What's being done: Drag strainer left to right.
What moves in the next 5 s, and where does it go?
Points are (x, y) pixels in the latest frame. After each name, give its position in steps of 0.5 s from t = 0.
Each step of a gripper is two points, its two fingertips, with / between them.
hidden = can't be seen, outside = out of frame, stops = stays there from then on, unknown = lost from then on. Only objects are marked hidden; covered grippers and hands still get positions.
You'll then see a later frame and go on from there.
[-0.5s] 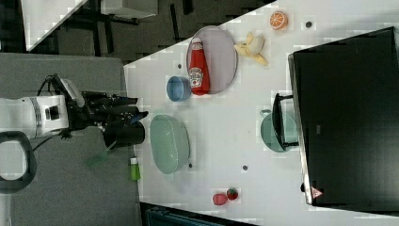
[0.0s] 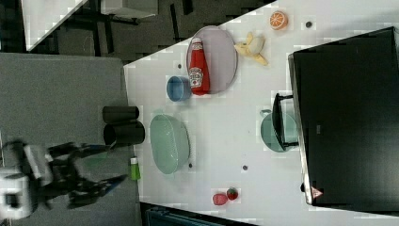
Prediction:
green oval strainer: (170, 144) (170, 144) (170, 144) (170, 144) (171, 143) (173, 142) (174, 142) (176, 141) (184, 140) (192, 138) (206, 136)
black robot gripper: (110, 148)/(127, 176) (114, 147)/(130, 173) (117, 145)/(134, 170) (123, 144)/(139, 167) (145, 138)/(156, 162) (167, 132)/(173, 157) (176, 128)/(181, 153) (179, 126)/(183, 152) (189, 125)/(192, 152) (199, 124)/(201, 153) (215, 120)/(217, 151)

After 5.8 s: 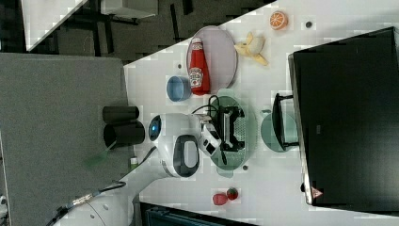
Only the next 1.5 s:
black robot gripper: (244, 114)/(244, 145) (232, 120)/(236, 148) (202, 125)/(211, 152) (137, 125)/(154, 157)

